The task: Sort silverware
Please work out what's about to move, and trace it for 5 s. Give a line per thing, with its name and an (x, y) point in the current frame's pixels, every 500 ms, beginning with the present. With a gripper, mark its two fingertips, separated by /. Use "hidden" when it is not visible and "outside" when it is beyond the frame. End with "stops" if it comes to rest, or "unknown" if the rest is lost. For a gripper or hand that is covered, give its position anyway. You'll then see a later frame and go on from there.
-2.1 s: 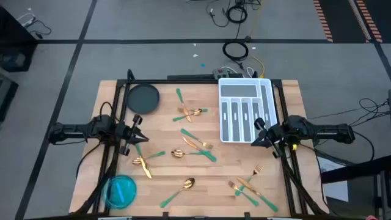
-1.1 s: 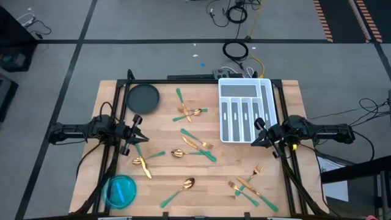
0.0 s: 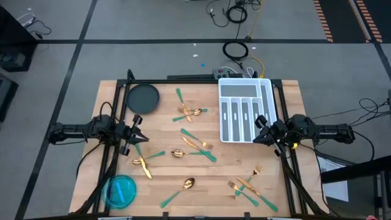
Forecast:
robot's left gripper: (149, 141)/(149, 142) (147, 122)/(147, 123) (123, 111)/(122, 113) (122, 99)/(121, 101) (172, 103)/(172, 105) (196, 109)/(197, 111) (202, 106)/(202, 107) (197, 103)/(198, 107) (194, 108)/(196, 114) (198, 102)/(201, 107) (199, 103)/(201, 107)
robot's right gripper: (254, 141)/(253, 141) (252, 126)/(252, 126) (254, 124)/(254, 124) (262, 110)/(262, 110) (278, 107)/(276, 104) (269, 112)/(271, 103) (270, 110)/(273, 103) stops

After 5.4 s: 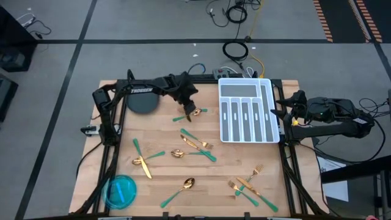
gold spoon with green handle: (189, 114) (189, 114) (189, 114) (188, 114) (191, 113) (205, 107) (227, 90) (231, 96) (227, 106) (225, 112) (224, 114)
robot's left gripper: (191, 104)/(194, 108) (190, 107)/(192, 112) (190, 111)/(192, 116) (189, 116)/(190, 117) (194, 115)/(194, 115) (204, 108)/(204, 108) (229, 85)/(229, 85) (232, 91)/(233, 91) (228, 100)/(228, 100) (227, 109)/(227, 109) (225, 106)/(225, 106)

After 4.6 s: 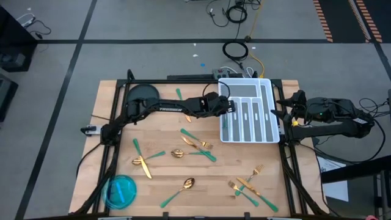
robot's left gripper: (225, 107)/(225, 107) (226, 106)/(226, 106) (226, 111)/(226, 111) (227, 112)/(229, 112) (238, 98)/(240, 100) (198, 91)/(198, 94) (184, 91)/(186, 93) (176, 98)/(178, 98) (175, 106)/(177, 106) (170, 102)/(173, 103) (166, 98)/(168, 99)
robot's right gripper: (270, 111)/(276, 102) (270, 111)/(276, 102) (270, 111)/(276, 102) (270, 111)/(275, 102) (270, 111)/(275, 102) (268, 110)/(274, 101) (263, 111)/(269, 103) (250, 107)/(258, 100) (234, 104)/(243, 97) (207, 103)/(215, 96) (189, 95)/(196, 88)

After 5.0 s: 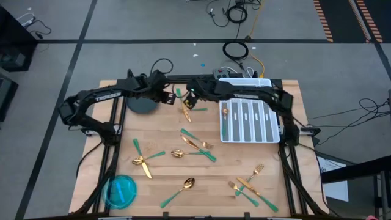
robot's left gripper: (166, 98)/(168, 99) (157, 94)/(160, 94) (156, 93)/(158, 94) stops
robot's right gripper: (189, 95)/(196, 88) (184, 99)/(192, 93) (181, 101)/(189, 97) (179, 104)/(186, 99) (180, 104)/(187, 100) (181, 107)/(187, 102) (179, 105)/(185, 100) (186, 115)/(190, 111) stops

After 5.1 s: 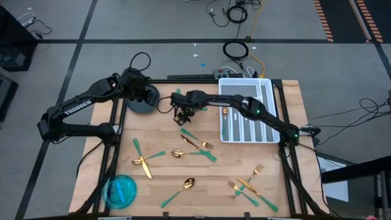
robot's left gripper: (154, 96)/(156, 97) (154, 96)/(156, 97) (154, 96)/(156, 97) (159, 96)/(161, 97) (177, 101)/(177, 104) (177, 103)/(177, 106) (183, 90)/(184, 93) (178, 94)/(178, 97) (174, 101)/(173, 105) (180, 98)/(179, 101) (176, 100)/(175, 104)
robot's right gripper: (183, 117)/(189, 112) (187, 120)/(191, 116) (190, 119)/(190, 119) (190, 114)/(190, 114) (194, 109)/(194, 109) (208, 120)/(211, 113) (213, 102)/(217, 94) (232, 75)/(239, 67) (246, 75)/(253, 68) (242, 92)/(245, 84) (236, 102)/(237, 94)

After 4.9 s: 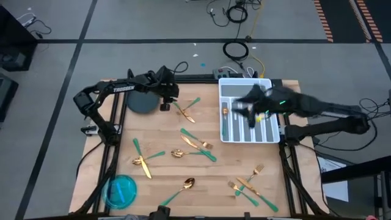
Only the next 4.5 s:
gold knife with green handle: (183, 110) (183, 110) (182, 110) (182, 110) (183, 110) (183, 109) (180, 104) stops
robot's left gripper: (177, 98)/(176, 101) (179, 106)/(178, 109) (181, 106)/(180, 109) (182, 103)/(180, 106) (182, 107)/(180, 110) (179, 108)/(179, 108) (177, 105)/(177, 105) (184, 96)/(184, 96) (188, 98)/(187, 101) (194, 94)/(194, 96)

